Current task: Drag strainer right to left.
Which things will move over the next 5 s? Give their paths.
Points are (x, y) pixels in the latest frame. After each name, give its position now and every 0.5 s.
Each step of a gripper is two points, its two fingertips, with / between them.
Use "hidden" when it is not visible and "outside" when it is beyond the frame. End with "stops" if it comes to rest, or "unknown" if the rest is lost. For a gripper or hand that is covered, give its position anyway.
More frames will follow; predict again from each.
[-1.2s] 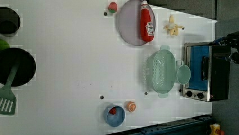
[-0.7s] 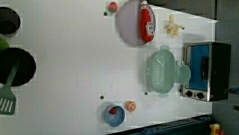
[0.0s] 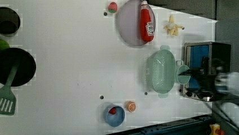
green oval strainer: (162, 72) (162, 72) (161, 72) (160, 72) (150, 71) (143, 71) (136, 71) (126, 74) (117, 73) (108, 71) (100, 71)
black robot gripper: (179, 75)/(185, 90) (158, 67)/(163, 82) (153, 63)/(154, 78) (151, 63)/(152, 78) (142, 64)/(143, 80) (134, 64)/(135, 80) (125, 63)/(126, 79) (112, 64)/(114, 82) (102, 64)/(104, 81) (93, 63)/(95, 81) (84, 62)/(86, 81)

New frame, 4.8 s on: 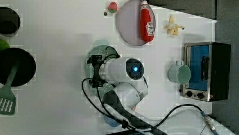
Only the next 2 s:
green oval strainer: (103, 70) (95, 72) (91, 73) stops
black robot gripper: (87, 62)/(89, 81) (79, 63)/(81, 82) (86, 61)/(88, 80) (113, 54)/(119, 75) (127, 51)/(135, 72)

